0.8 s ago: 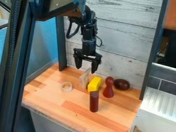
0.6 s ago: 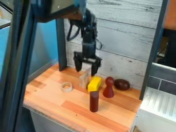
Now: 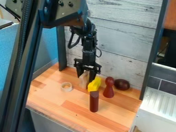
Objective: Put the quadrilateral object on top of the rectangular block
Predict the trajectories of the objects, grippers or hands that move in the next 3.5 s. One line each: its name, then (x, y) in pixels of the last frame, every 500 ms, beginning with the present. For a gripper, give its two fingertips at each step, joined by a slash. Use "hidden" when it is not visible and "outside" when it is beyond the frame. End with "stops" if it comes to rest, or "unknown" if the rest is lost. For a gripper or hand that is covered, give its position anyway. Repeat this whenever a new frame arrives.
light wooden quadrilateral block: (85, 79) (84, 78) (85, 71) (87, 70) (89, 73) (92, 75) (93, 76) (94, 76)
black robot gripper: (79, 77)/(90, 82) (80, 76)/(86, 79) (80, 68)/(86, 72) (81, 67)/(87, 70) (84, 70)/(90, 73) (87, 73)/(93, 75) (89, 74)/(96, 76) (89, 74)/(97, 76)

